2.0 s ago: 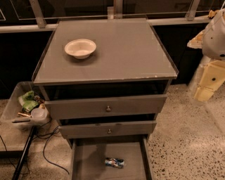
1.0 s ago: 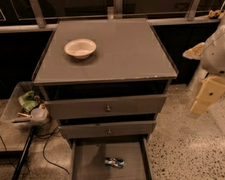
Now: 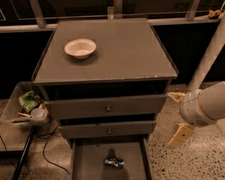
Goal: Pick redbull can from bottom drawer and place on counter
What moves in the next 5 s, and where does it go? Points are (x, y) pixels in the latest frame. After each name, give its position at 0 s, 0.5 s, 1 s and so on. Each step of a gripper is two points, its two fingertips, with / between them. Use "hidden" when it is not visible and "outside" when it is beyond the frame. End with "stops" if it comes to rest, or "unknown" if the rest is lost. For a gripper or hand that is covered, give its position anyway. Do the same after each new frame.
robot gripper: (168, 94)/(168, 147) (165, 98)/(165, 150) (162, 102)/(162, 153) (157, 109)/(157, 157) (149, 121)/(148, 165) (141, 129)/(142, 173) (137, 134)/(136, 176) (136, 135)/(136, 176) (135, 136)/(134, 176) (135, 138)/(134, 176) (134, 143)/(133, 179)

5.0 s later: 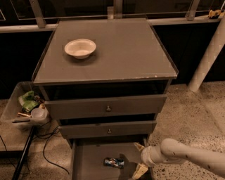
robot gripper: (134, 143)/(133, 179) (129, 146)/(129, 179) (126, 146)/(127, 178) (125, 147)/(126, 178) (125, 148)/(124, 179) (123, 150)/(122, 179) (120, 153)/(119, 179) (119, 154)/(118, 179) (117, 159)/(116, 175) (115, 162)/(115, 172) (115, 161)/(115, 172)

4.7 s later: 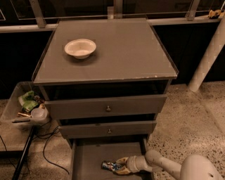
blue and silver redbull can: (111, 166) (112, 166) (113, 165) (117, 164) (123, 161) (123, 156) (123, 151) (128, 141) (136, 133) (136, 133) (139, 129)
robot gripper: (115, 162)/(115, 172) (116, 161)/(115, 171) (117, 160)/(117, 171) (121, 159)/(121, 170) (127, 156)/(127, 168) (127, 150)/(128, 163) (127, 144)/(128, 157) (132, 134)/(132, 147) (141, 126)/(140, 139) (141, 126)/(140, 139) (144, 122)/(143, 136)

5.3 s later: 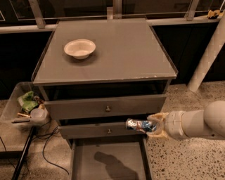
blue and silver redbull can: (141, 126) (150, 106) (157, 79) (153, 75) (141, 65) (132, 55) (126, 50) (123, 51) (122, 55) (122, 58) (121, 60)
robot gripper: (147, 118)/(147, 134) (156, 98)/(156, 116) (165, 70)/(164, 89) (161, 66)/(160, 85) (149, 56)/(148, 73) (139, 45)/(138, 62) (132, 39)/(131, 55) (128, 41)/(129, 55) (127, 45)/(128, 59) (127, 48)/(128, 62) (126, 48)/(128, 64)

